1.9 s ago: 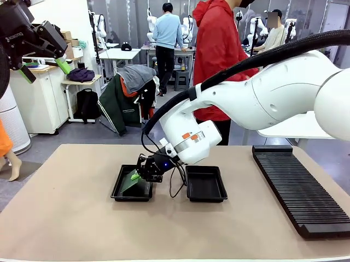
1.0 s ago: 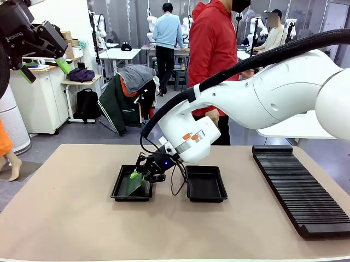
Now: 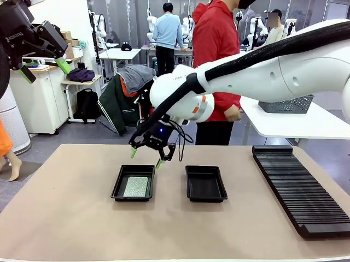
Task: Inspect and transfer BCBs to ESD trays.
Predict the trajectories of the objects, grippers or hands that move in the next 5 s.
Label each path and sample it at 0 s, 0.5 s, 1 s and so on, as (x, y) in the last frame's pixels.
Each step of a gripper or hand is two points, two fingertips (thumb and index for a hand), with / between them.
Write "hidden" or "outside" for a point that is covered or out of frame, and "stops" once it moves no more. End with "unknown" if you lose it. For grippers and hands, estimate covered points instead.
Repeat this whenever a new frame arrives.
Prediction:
robot's left gripper: (67, 72)/(36, 80) (67, 72)/(36, 80) (67, 72)/(36, 80) (67, 72)/(36, 80) (67, 72)/(36, 80) (67, 72)/(36, 80) (80, 84)/(50, 90) (94, 112)/(66, 117) (113, 137)/(85, 142) (128, 152)/(101, 156) (131, 162)/(106, 164)
robot's right gripper: (156, 166)/(134, 156) (159, 157)/(135, 149) (160, 156)/(136, 149) (160, 156)/(136, 149) (160, 156)/(136, 149) (160, 156)/(136, 149) (164, 150)/(140, 141) (174, 155)/(151, 142) (183, 158)/(162, 145) stops

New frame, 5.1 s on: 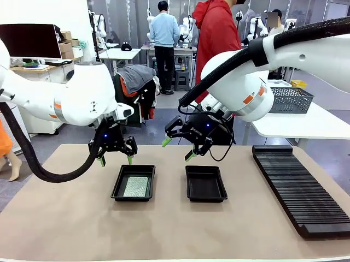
robot's left gripper: (130, 164)/(105, 165) (125, 172)/(101, 171) (127, 176)/(104, 175) (129, 181)/(106, 180) (128, 180)/(106, 180) (125, 182)/(109, 181) (122, 181)/(113, 181) (118, 182)/(117, 182) stops

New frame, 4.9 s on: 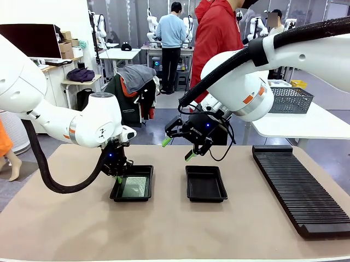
green circuit board: (134, 187) (132, 183) (115, 174) (87, 176) (60, 184) (55, 190) stops
black plastic tray: (132, 183) (131, 179) (110, 170) (82, 171) (56, 178) (51, 184) (52, 187) stops
hand on the left: outside outside (218, 128)/(215, 132) outside outside (283, 96)/(286, 97) (280, 97)/(283, 99) outside outside outside outside
robot's left gripper: (119, 182)/(118, 182) (116, 175)/(116, 175) (101, 166)/(100, 167) (70, 169)/(69, 169) (44, 176)/(43, 176) (41, 183)/(40, 183) (42, 185)/(42, 185) (42, 185)/(42, 185) (45, 184)/(39, 185) (47, 182)/(31, 184) (42, 176)/(19, 177)

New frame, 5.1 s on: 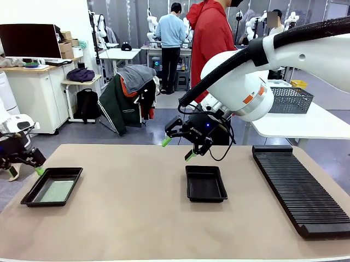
robot's left gripper: (41, 174)/(17, 175) (33, 166)/(8, 166) (33, 161)/(8, 160) stops

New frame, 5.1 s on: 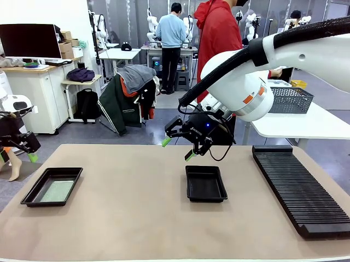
green circuit board: hidden hidden hidden hidden (301, 133) (298, 174) stops
hand on the left: outside outside outside outside (188, 122)/(185, 126) (186, 124)/(183, 129) (182, 126)/(179, 131) (169, 134)/(166, 138) (170, 140)/(167, 143) (185, 142)/(181, 145) (201, 137)/(198, 140)
hand on the right: (280, 69)/(282, 73) (278, 69)/(279, 74) outside outside (301, 123)/(304, 128) (297, 164)/(301, 168) (296, 157)/(304, 163) (260, 126)/(262, 130) (246, 126)/(249, 130) outside outside
robot's right gripper: (185, 158)/(164, 145) (185, 158)/(164, 145) (185, 158)/(164, 145) (185, 158)/(164, 145) (185, 158)/(164, 145) (185, 158)/(164, 145) (185, 158)/(164, 145) (185, 158)/(164, 145) (189, 158)/(167, 145) (242, 145)/(219, 137) (309, 125)/(291, 127)

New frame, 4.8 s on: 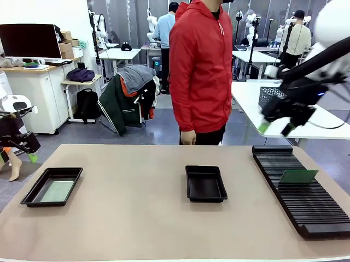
hand on the left: (194, 142)/(191, 145) (212, 129)/(208, 132) (226, 127)/(223, 130) (234, 126)/(231, 129) (233, 126)/(230, 129) (233, 126)/(229, 129) (233, 126)/(229, 129) (233, 126)/(230, 129) (233, 126)/(230, 129) (233, 128)/(229, 131) (232, 130)/(228, 133)
robot's right gripper: (285, 135)/(264, 132) (330, 113)/(323, 121) outside outside outside outside outside (336, 129)/outside (322, 141)/(336, 162) (313, 149)/(325, 170) (304, 158)/(316, 178)

